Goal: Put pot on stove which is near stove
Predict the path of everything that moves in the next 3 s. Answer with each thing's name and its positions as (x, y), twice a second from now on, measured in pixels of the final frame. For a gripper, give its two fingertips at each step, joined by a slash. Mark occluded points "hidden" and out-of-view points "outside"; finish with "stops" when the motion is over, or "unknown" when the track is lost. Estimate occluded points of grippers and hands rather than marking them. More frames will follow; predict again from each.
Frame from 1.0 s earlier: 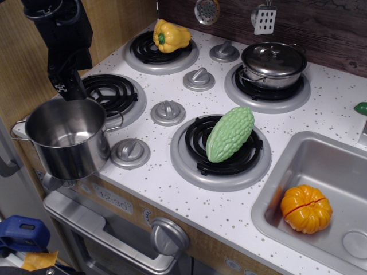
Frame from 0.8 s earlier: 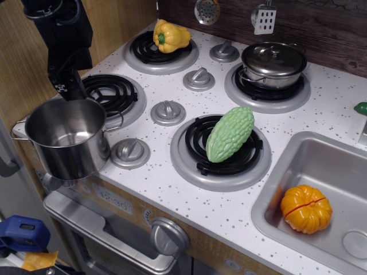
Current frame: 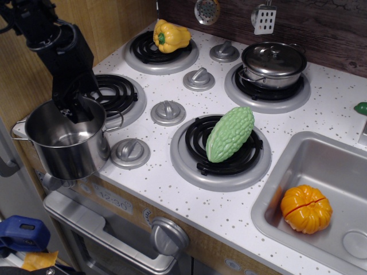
open steel pot with two handles: (68, 138) (67, 142) (68, 140) (73, 113) (79, 85) (85, 78) (89, 74)
black robot gripper: (77, 122)/(99, 99) (76, 123)/(91, 109) (69, 117)/(76, 112) (72, 91)/(78, 85) (75, 64)/(80, 58) (80, 60)/(86, 54) (83, 57)/(89, 50)

